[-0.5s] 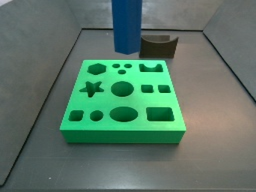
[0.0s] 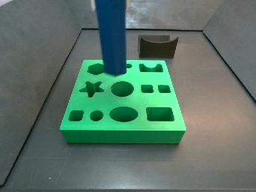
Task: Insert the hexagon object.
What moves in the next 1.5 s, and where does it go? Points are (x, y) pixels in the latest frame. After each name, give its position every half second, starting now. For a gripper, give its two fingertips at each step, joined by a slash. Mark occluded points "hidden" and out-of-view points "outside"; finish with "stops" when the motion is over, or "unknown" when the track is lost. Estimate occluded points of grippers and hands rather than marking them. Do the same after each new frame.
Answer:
blue hexagonal peg: (113, 34) (103, 55) (99, 45) (97, 42)
robot gripper: (94, 11)/(128, 10) (86, 39)/(116, 38) (82, 32)/(110, 30) (81, 29)/(108, 28)

